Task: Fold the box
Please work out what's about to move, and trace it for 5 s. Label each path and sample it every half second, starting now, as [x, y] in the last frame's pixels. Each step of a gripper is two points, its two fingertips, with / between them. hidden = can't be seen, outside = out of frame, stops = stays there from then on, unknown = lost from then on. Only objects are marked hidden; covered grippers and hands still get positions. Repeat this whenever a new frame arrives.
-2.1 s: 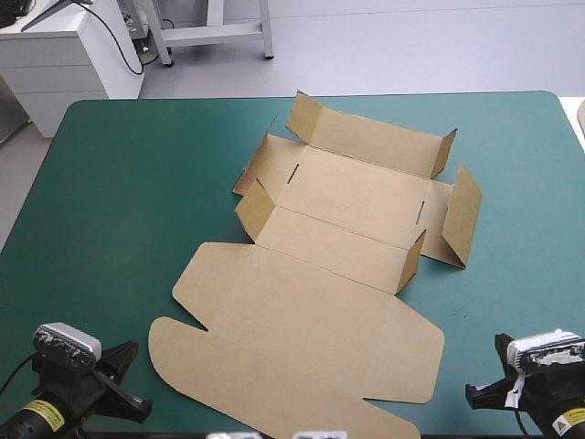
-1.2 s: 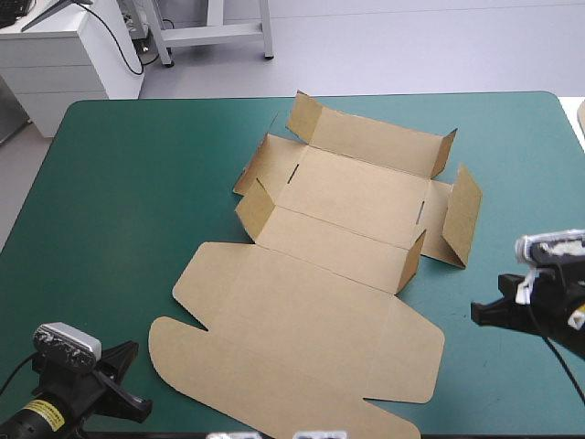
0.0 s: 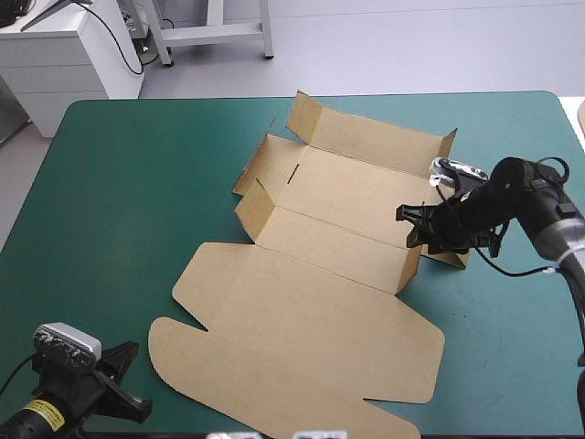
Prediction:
brown cardboard box: [322, 274] [322, 274] [320, 274] [322, 274] [324, 284] [301, 303] [297, 316] stops
left gripper: [131, 343]/[137, 346] [131, 343]/[137, 346] [131, 343]/[137, 346] [131, 343]/[137, 346] [131, 343]/[137, 346] [131, 343]/[137, 346] [131, 343]/[137, 346] [132, 339]/[138, 342] [134, 334]/[141, 336] [141, 288]/[148, 291] [123, 243]/[128, 247]
right gripper: [407, 245]/[430, 252] [407, 254]/[422, 258] [408, 251]/[416, 254] [401, 233]/[406, 234] [364, 203]/[368, 200] [319, 202]/[320, 194] [302, 213]/[303, 195] [378, 193]/[385, 175] [493, 169]/[511, 154] [520, 223]/[538, 215] [511, 237]/[529, 231]

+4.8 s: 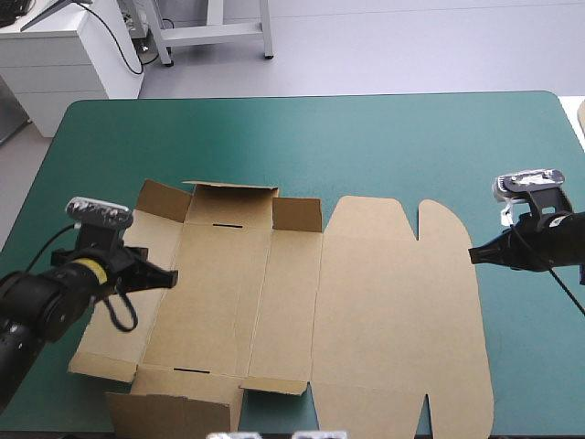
brown cardboard box: [295, 320] [295, 320] [295, 320] [295, 320] [295, 320] [295, 320] [300, 320] [303, 320] [318, 300] [328, 292] [337, 296]
left gripper: [142, 248]/[148, 251] [104, 237]/[106, 244] [71, 267]/[72, 275] [88, 288]/[90, 297] [103, 298]/[108, 300] [115, 306]/[125, 301] [135, 314]/[144, 310] [141, 316]/[147, 313] [174, 241]/[180, 240] [232, 181]/[236, 184] [285, 168]/[286, 173]
right gripper: [511, 238]/[529, 231] [510, 236]/[528, 230] [509, 234]/[527, 227] [508, 233]/[526, 227] [508, 233]/[526, 227] [507, 233]/[526, 227] [507, 233]/[526, 227] [507, 233]/[526, 227] [507, 233]/[526, 227] [507, 232]/[526, 226] [504, 226]/[527, 219]

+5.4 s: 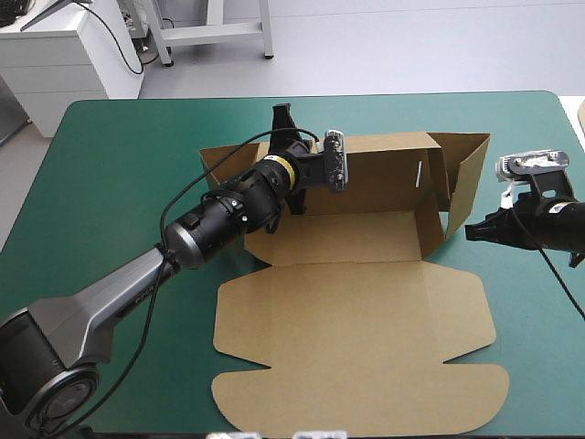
brown cardboard box: [354, 286] [365, 291] [366, 293] [365, 293] [363, 293] [359, 294] [358, 293] [365, 287] [365, 285] [359, 290] [356, 289]
left gripper: [293, 160]/[295, 166] [318, 168]/[318, 173] [323, 169]/[323, 175] [324, 168]/[324, 174] [323, 167]/[323, 173] [323, 165]/[324, 170] [324, 161]/[325, 166] [320, 156]/[322, 161] [319, 154]/[321, 159] [325, 158]/[326, 163] [325, 156]/[326, 162]
right gripper: [499, 215]/[528, 209] [497, 188]/[540, 186] [496, 138]/[542, 137] [477, 145]/[521, 144] [460, 165]/[503, 163] [468, 177]/[508, 173] [470, 178]/[511, 172] [473, 165]/[516, 160] [469, 171]/[511, 168] [450, 206]/[488, 202] [439, 222]/[476, 215]

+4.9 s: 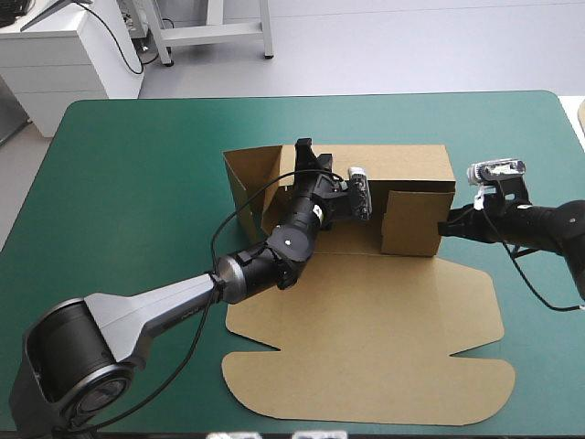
brown cardboard box: [356, 289] [356, 289] [356, 289] [357, 288] [359, 286] [368, 287] [386, 294] [384, 298] [358, 299] [339, 305] [326, 295]
left gripper: [325, 156]/[326, 162] [325, 156]/[326, 162] [325, 156]/[326, 162] [326, 156]/[327, 162] [327, 156]/[328, 162] [335, 164]/[335, 172] [352, 181]/[351, 197] [310, 169]/[312, 186] [199, 124]/[210, 133] [89, 131]/[99, 134] [74, 166]/[82, 168]
right gripper: [441, 223]/[477, 217] [436, 219]/[474, 211] [432, 215]/[471, 205] [430, 211]/[467, 201] [433, 204]/[459, 199] [437, 200]/[454, 197] [440, 199]/[454, 196] [440, 201]/[451, 199] [436, 207]/[445, 205] [408, 215]/[416, 213] [386, 194]/[394, 194]

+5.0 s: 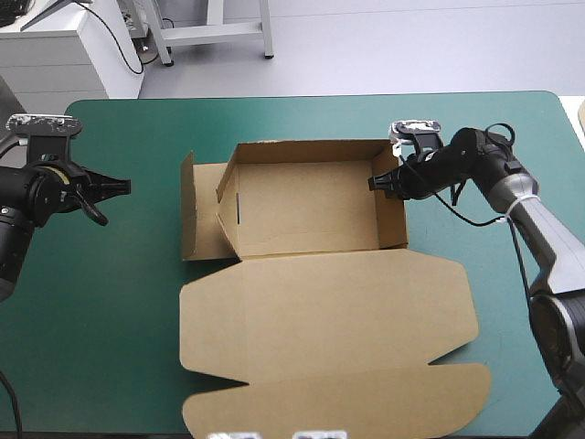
brown cardboard box: [325, 294] [316, 278] [319, 273] [331, 279] [340, 278] [338, 250] [340, 229] [329, 234] [319, 239] [309, 245] [298, 256]
left gripper: [74, 166]/[82, 169] [83, 181]/[92, 184] [88, 183]/[96, 186] [88, 184]/[97, 187] [93, 182]/[101, 186] [116, 171]/[120, 177] [178, 150]/[181, 157] [194, 156]/[196, 162] [210, 161]/[211, 168] [217, 169]/[218, 175] [200, 182]/[207, 184]
right gripper: [386, 194]/[393, 193] [388, 170]/[401, 171] [387, 170]/[408, 170] [385, 185]/[399, 184] [387, 192]/[395, 191] [399, 169]/[406, 168] [408, 144]/[416, 142] [398, 146]/[406, 144] [388, 148]/[396, 146] [376, 153]/[384, 151] [361, 166]/[370, 165]

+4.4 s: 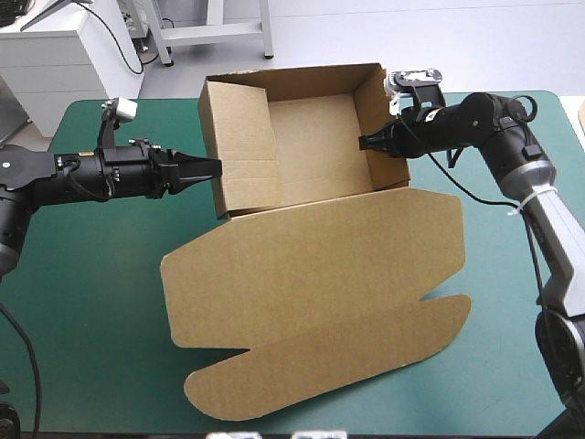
brown cardboard box: [312, 242] [301, 253] [291, 264] [294, 284] [300, 306] [298, 315] [298, 313] [298, 313] [298, 313] [298, 313] [310, 308]
left gripper: [221, 165]/[221, 172] [205, 178]/[210, 182] [188, 192]/[199, 191] [196, 206]/[206, 204] [208, 219]/[219, 218] [218, 218]/[228, 218] [211, 203]/[241, 207] [178, 224]/[204, 228] [139, 252]/[156, 255] [104, 284]/[112, 287] [114, 364]/[122, 367]
right gripper: [380, 149]/[388, 147] [366, 163]/[374, 161] [351, 176]/[359, 174] [353, 194]/[361, 193] [359, 214]/[366, 213] [356, 221]/[372, 219] [358, 204]/[381, 201] [358, 201]/[380, 198] [357, 201]/[377, 199] [357, 203]/[374, 200] [369, 206]/[377, 205]

